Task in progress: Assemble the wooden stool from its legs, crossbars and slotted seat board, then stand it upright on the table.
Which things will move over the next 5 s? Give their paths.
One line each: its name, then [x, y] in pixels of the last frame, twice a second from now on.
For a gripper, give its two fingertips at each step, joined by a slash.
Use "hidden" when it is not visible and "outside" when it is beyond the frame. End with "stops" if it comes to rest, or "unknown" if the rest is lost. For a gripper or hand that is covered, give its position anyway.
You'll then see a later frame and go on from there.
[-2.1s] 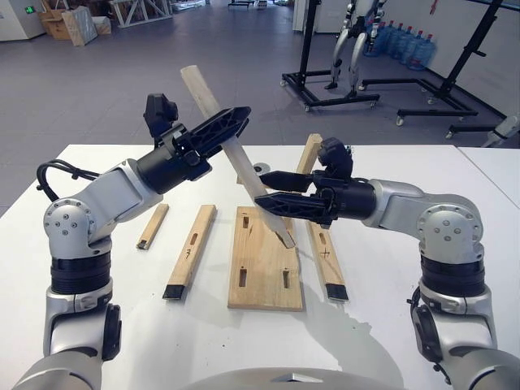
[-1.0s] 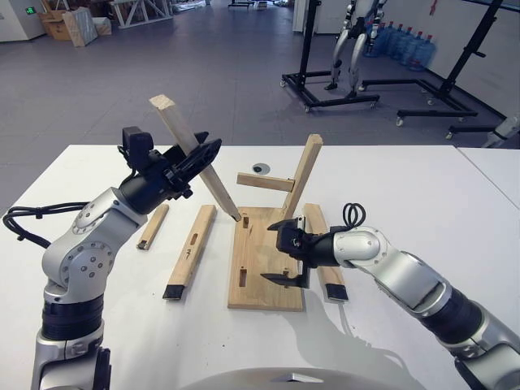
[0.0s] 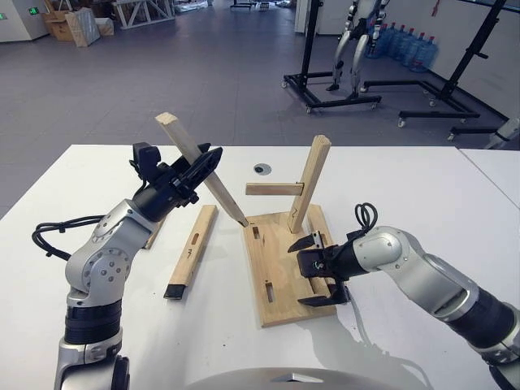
long wooden leg: [207, 173] [211, 167] [216, 168] [224, 178] [232, 187] [234, 189] stops
left gripper: [223, 149]/[210, 144] [225, 145]/[217, 140] [229, 146]/[224, 141] [236, 156]/[230, 151] [242, 165]/[237, 161] [246, 168]/[241, 163] [248, 169]/[242, 164] [247, 166]/[241, 161] [247, 165]/[242, 159] [250, 170]/[245, 162] [252, 172]/[246, 163]
right gripper: [297, 301]/[288, 251] [292, 270]/[291, 221] [287, 252]/[291, 203] [283, 254]/[287, 206] [279, 257]/[283, 209] [277, 259]/[281, 211] [275, 260]/[280, 212] [273, 260]/[278, 212] stops

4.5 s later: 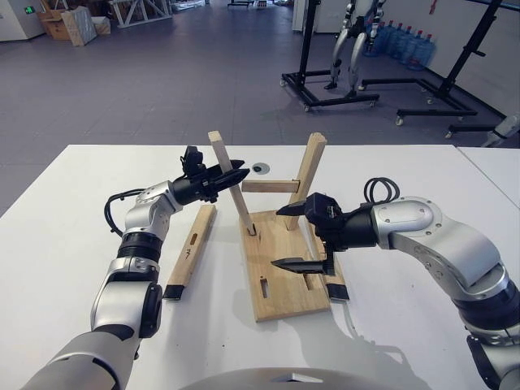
left gripper: [250, 170]/[245, 162] [252, 172]/[246, 163] [253, 173]/[248, 165] [253, 174]/[249, 164] [253, 174]/[248, 164] [250, 171]/[245, 162] [249, 169]/[244, 161] [251, 172]/[245, 162] [252, 174]/[246, 163] [255, 180]/[249, 167] [253, 184]/[249, 173]

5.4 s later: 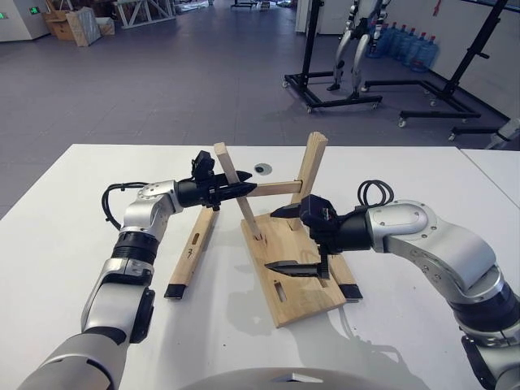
long wooden leg: [240, 193] [243, 193] [243, 193] [245, 193] [247, 194] stops
short wooden crossbar: [274, 189] [275, 190] [275, 190] [277, 190] [278, 193] stops
left gripper: [258, 185]/[253, 175] [261, 184]/[255, 175] [261, 184]/[255, 175] [264, 185]/[258, 176] [266, 188]/[260, 178] [268, 193]/[263, 183] [270, 197]/[265, 186] [271, 197]/[266, 186] [263, 211]/[256, 196] [229, 236]/[214, 218] [160, 220]/[130, 217]
right gripper: [264, 265]/[270, 214] [262, 264]/[268, 214] [262, 147]/[291, 102] [270, 151]/[299, 114] [266, 181]/[290, 143] [267, 185]/[290, 147] [262, 162]/[289, 121] [262, 132]/[297, 91] [269, 134]/[305, 97] [272, 132]/[312, 100] [291, 113]/[332, 86]

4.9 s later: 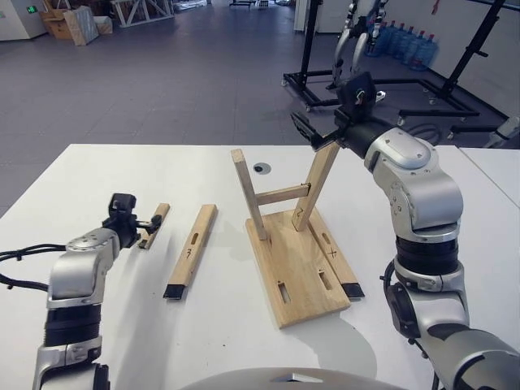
short crossbar with black tip: [154, 226] [154, 226] [148, 226] [177, 148] [221, 58] [234, 64] [239, 66] [245, 67] [246, 72] [333, 42] [435, 36]
left gripper: [159, 217]/[128, 214] [163, 232]/[138, 230] [151, 230]/[138, 228] [180, 157]/[163, 152] [223, 74]/[204, 65] [236, 82]/[218, 73] [241, 84]/[223, 74] [246, 85]/[228, 76] [247, 89]/[229, 79] [181, 65]/[159, 65] [94, 43]/[67, 55]
right gripper: [292, 113]/[333, 86] [287, 113]/[330, 86] [284, 113]/[327, 86] [279, 82]/[309, 82] [259, 23]/[268, 71] [236, 4]/[247, 60] [236, 13]/[249, 56] [235, 21]/[250, 52] [238, 36]/[249, 57] outside outside

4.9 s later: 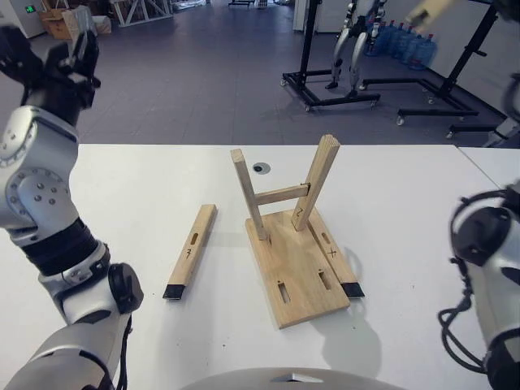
short crossbar with black tip: [448, 0] [383, 178] [349, 211] [351, 219] [348, 216] [346, 216] [344, 214] [344, 215] [345, 215] [347, 214] [349, 213]
wooden leg marked 4: [331, 250] [331, 250] [331, 250] [331, 250] [331, 250] [331, 249] [333, 247] [337, 246] [339, 244] [341, 243] [344, 243]
left gripper: [91, 31]/[63, 44] [105, 92]/[81, 101] [117, 106]/[93, 114] [120, 110]/[97, 117] [124, 109]/[101, 117] [126, 108]/[104, 116] [130, 108]/[106, 114] stops
right gripper: outside [372, 193]/[379, 210] [348, 191]/[356, 207] [350, 199]/[357, 215] [347, 195]/[354, 211] [343, 196]/[352, 211] [339, 195]/[348, 209] [336, 196]/[348, 207] [334, 199]/[350, 206] [330, 214]/[350, 216] [338, 233]/[353, 225]

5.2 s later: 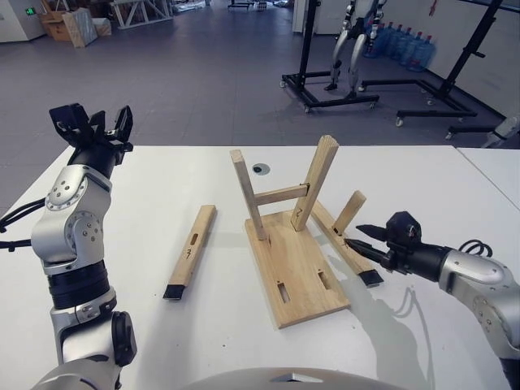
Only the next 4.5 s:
short crossbar with black tip: [349, 213] [354, 212] [360, 212] [356, 212] [353, 210] [354, 210] [354, 210] [350, 207] stops
wooden leg marked 4: [344, 243] [348, 241] [353, 239] [355, 236] [354, 236] [355, 236] [355, 236] [352, 233] stops
left gripper: [128, 106]/[104, 110] [129, 106]/[105, 111] [130, 107]/[106, 112] [133, 108]/[109, 113] [135, 107]/[111, 112] [138, 108]/[114, 113] [138, 107]/[114, 112] [139, 108]/[115, 112] [176, 162]/[157, 157] [212, 206]/[198, 196]
right gripper: [344, 241]/[356, 227] [351, 251]/[362, 236] [357, 256]/[367, 241] [365, 208]/[378, 193] [358, 137]/[380, 134] [373, 127]/[397, 124] [374, 131]/[396, 128] [389, 111]/[414, 112] [394, 185]/[411, 180] [370, 235]/[380, 224]

